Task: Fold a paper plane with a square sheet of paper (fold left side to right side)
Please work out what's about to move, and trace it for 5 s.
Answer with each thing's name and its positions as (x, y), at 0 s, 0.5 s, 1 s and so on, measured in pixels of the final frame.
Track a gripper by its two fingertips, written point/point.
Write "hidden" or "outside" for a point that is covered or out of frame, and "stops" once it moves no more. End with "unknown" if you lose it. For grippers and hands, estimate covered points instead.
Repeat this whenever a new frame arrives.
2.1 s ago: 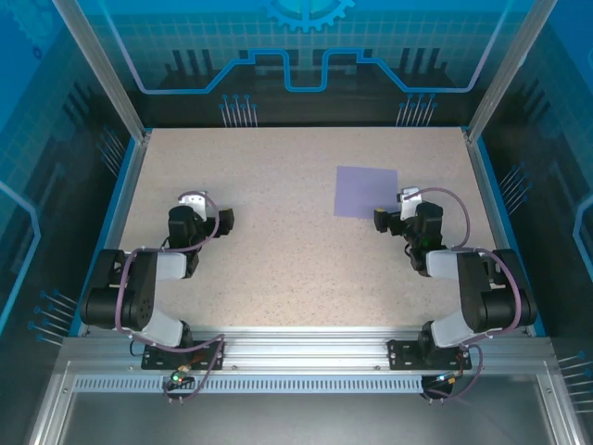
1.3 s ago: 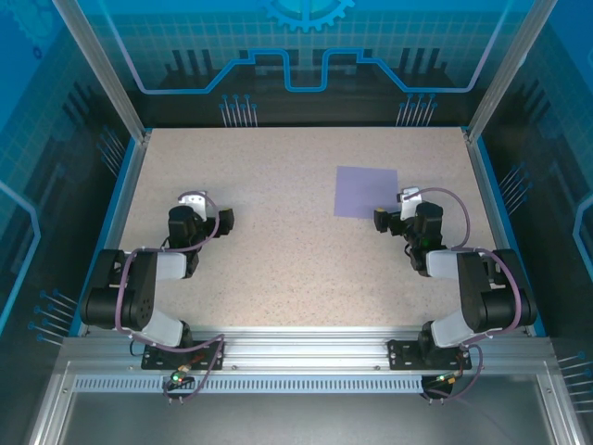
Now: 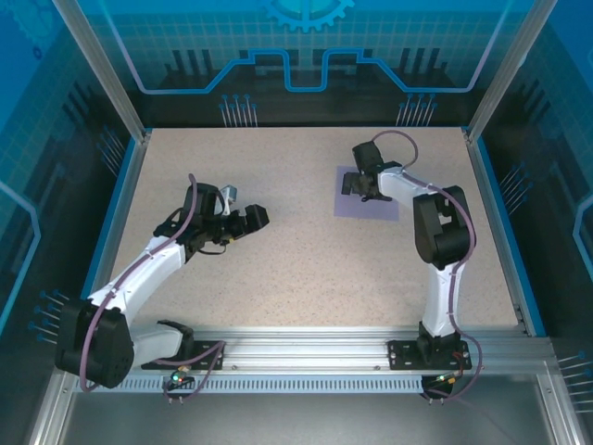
purple paper sheet: (367, 193) (364, 198) (345, 220) (319, 249) (318, 249) (316, 249) (314, 250) (309, 250) (310, 242) (318, 207) (312, 183)
robot's left gripper: (244, 230)/(267, 219) (242, 232)/(266, 221) (239, 234)/(263, 223) (237, 236)/(262, 224) (263, 247)/(281, 236) (281, 261)/(298, 252) (282, 262)/(295, 254) (282, 262)/(295, 255) (276, 252)/(293, 242) (255, 216)/(269, 204) (273, 197)/(279, 191)
robot's right gripper: (351, 188)/(381, 192) (354, 195)/(382, 201) (333, 225)/(363, 230) (302, 254)/(333, 259) (315, 237)/(348, 240) (327, 251)/(359, 252) (323, 254)/(354, 254) (312, 258)/(339, 258) (322, 252)/(329, 253) (326, 223)/(330, 222) (324, 196)/(325, 195)

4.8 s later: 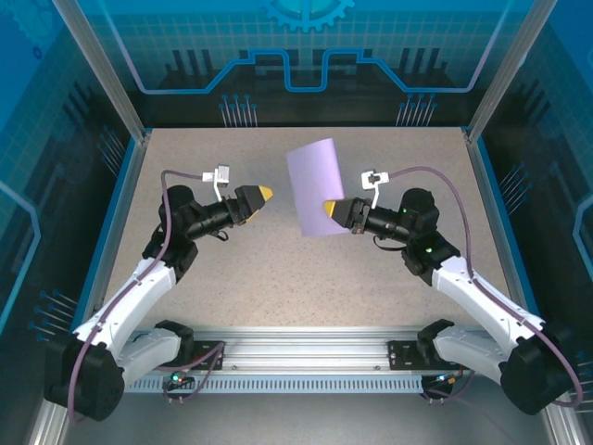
purple paper sheet: (318, 188) (303, 175) (302, 182) (312, 210) (304, 237) (303, 244) (309, 245) stops
robot's left gripper: (264, 201)/(271, 193) (284, 191)/(289, 189) (285, 194)/(285, 194) (285, 223)/(286, 223) (283, 244)/(283, 244) (281, 245)/(281, 245) (286, 244)/(298, 240) (300, 249)/(312, 245) (306, 246)/(306, 246) (306, 248)/(306, 248) (298, 249)/(306, 247)
robot's right gripper: (326, 204)/(328, 204) (315, 193)/(316, 193) (322, 197)/(324, 197) (345, 227)/(363, 229) (346, 248)/(359, 250) (329, 250)/(333, 251) (326, 253)/(330, 254) (325, 248)/(331, 249) (317, 234)/(327, 237) (309, 236)/(314, 238) (313, 238)/(313, 238)

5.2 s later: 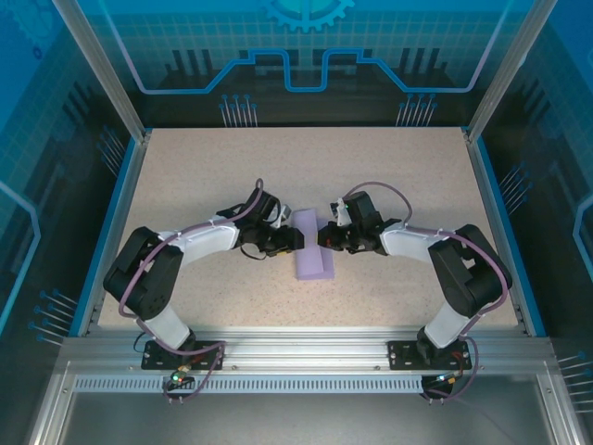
robot's right gripper: (317, 241)/(317, 241) (325, 248)/(325, 248) (325, 248)/(330, 249) (340, 239)/(355, 242) (353, 242)/(369, 246) (356, 243)/(373, 247) (357, 246)/(374, 250) stops

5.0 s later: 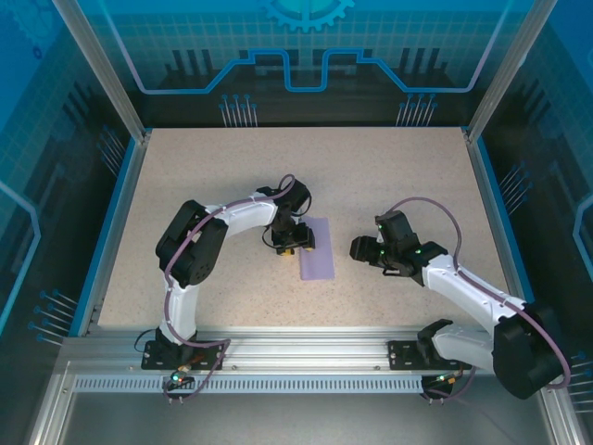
robot's left gripper: (293, 255)/(309, 252) (293, 255)/(309, 252) (293, 255)/(309, 252) (293, 255)/(309, 252) (293, 252)/(313, 250) (311, 241)/(318, 240) (312, 252)/(315, 252) (309, 253)/(311, 253) (292, 251)/(294, 251) (300, 246)/(302, 245) (308, 255)/(311, 254)
robot's right gripper: (355, 249)/(372, 253) (350, 248)/(365, 252) (332, 249)/(332, 249) (327, 252)/(327, 252) stops

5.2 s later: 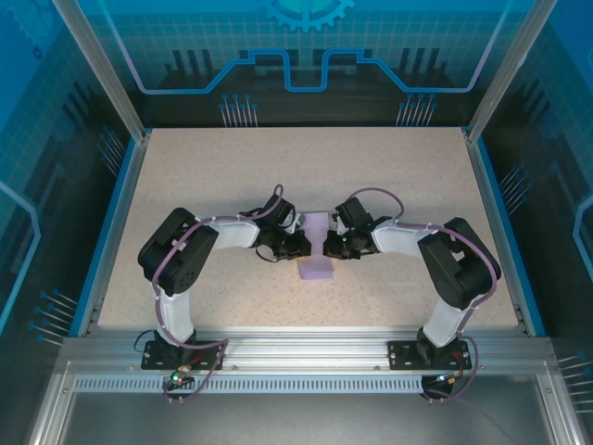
robot's left gripper: (308, 256)/(310, 255) (307, 256)/(310, 255) (307, 256)/(310, 255) (305, 261)/(307, 260) (301, 278)/(304, 278) (294, 289)/(297, 288) (299, 251)/(302, 250) (302, 257)/(306, 256) stops
robot's right gripper: (326, 253)/(326, 253) (322, 244)/(322, 244) (314, 239)/(314, 239) (314, 240)/(314, 240) (313, 242)/(313, 242) (313, 243)/(313, 243) (313, 243)/(313, 243) (312, 243)/(312, 243) (313, 237)/(314, 238) (320, 251)/(320, 251) (324, 270)/(324, 270)

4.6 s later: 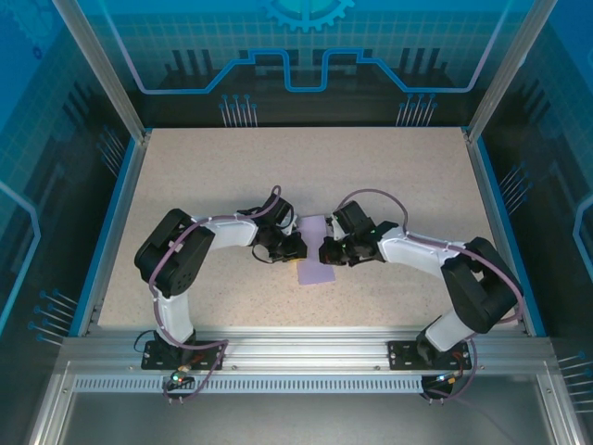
robot's left gripper: (302, 259)/(305, 258) (302, 259)/(305, 258) (305, 251)/(307, 250) (302, 250)/(304, 250) (302, 249)/(304, 249) (304, 243)/(306, 242) (299, 232)/(302, 231) (303, 228)/(305, 227) (299, 221)/(303, 220) (302, 216)/(305, 216) (309, 228)/(311, 227)
robot's right gripper: (321, 258)/(321, 258) (324, 270)/(324, 270) stops

